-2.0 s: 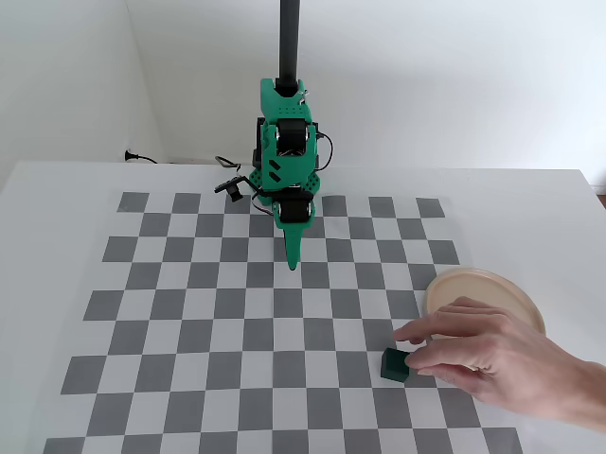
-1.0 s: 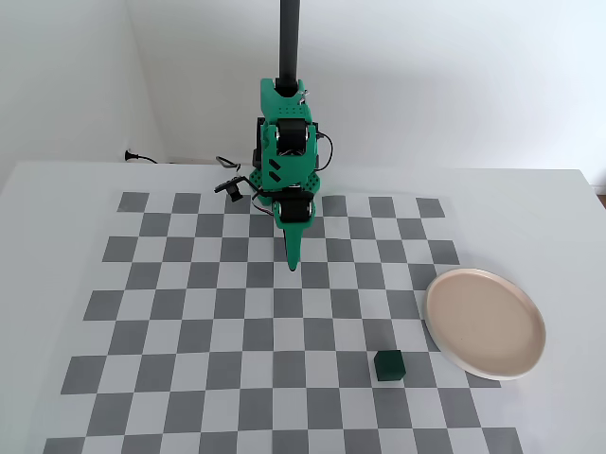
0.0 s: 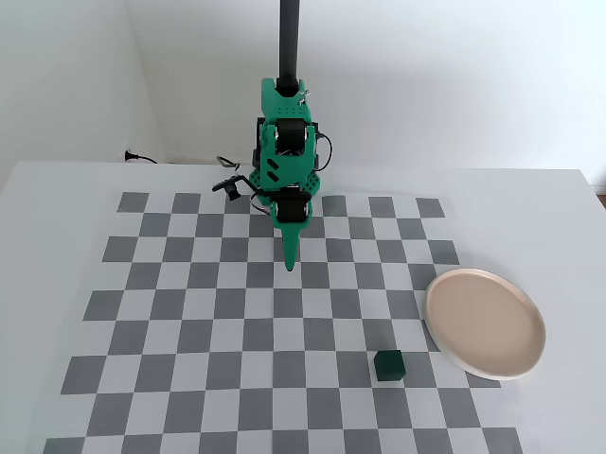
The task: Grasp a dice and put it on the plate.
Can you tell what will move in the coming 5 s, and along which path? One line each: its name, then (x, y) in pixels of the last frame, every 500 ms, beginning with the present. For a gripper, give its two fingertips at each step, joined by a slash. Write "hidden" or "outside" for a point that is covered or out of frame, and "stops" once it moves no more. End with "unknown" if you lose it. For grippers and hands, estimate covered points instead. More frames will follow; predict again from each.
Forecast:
gripper: (288, 272)/(288, 272) (282, 274)/(282, 274) (276, 277)/(276, 277) (272, 279)/(285, 279) (279, 279)/(322, 280) (293, 280)/(341, 278) (305, 290)/(356, 285) (325, 309)/(377, 301) (354, 326)/(404, 313) (379, 351)/(424, 335) (378, 366)/(418, 350)

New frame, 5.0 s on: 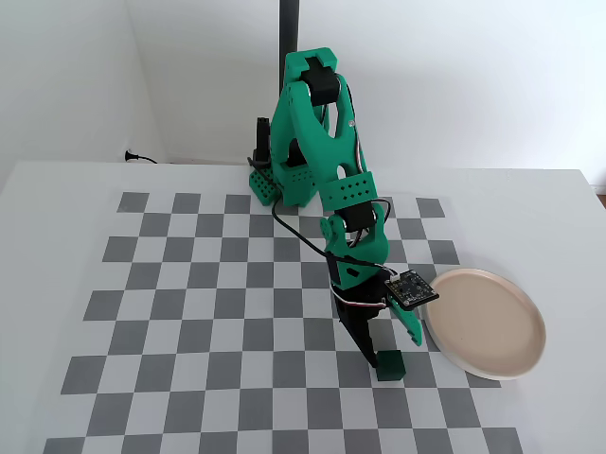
dark green cube: (389, 365) (389, 365) (389, 365) (387, 367) (403, 360) (430, 346) (478, 316) (499, 309) (496, 313) (492, 322) (490, 327)
gripper: (378, 366)/(418, 350) (371, 371)/(408, 357) (379, 381)/(416, 367) (379, 381)/(399, 373) (384, 379)/(401, 371) (421, 362)/(437, 353) (474, 332)/(486, 320) (496, 323)/(505, 310) (492, 327)/(503, 311) (481, 332)/(495, 316) (489, 317)/(507, 300)

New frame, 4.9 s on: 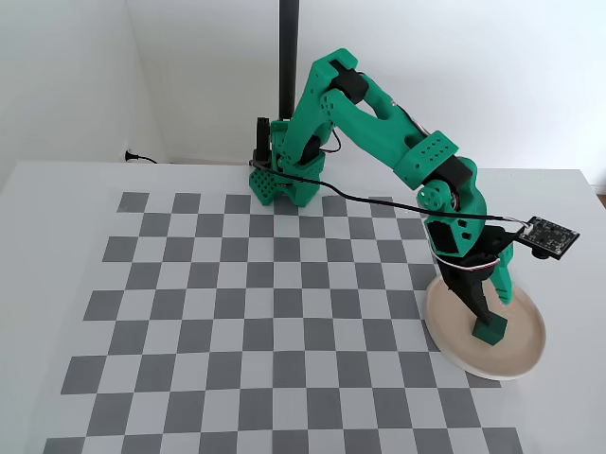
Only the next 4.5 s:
gripper: (490, 321)/(507, 304) (468, 295)/(476, 290) (404, 291)/(404, 291) (358, 287)/(358, 287) (336, 279)/(336, 279) (320, 274)/(320, 274) (315, 272)/(315, 272) (304, 271)/(305, 273) (276, 271)/(276, 271) (276, 271)/(276, 271)

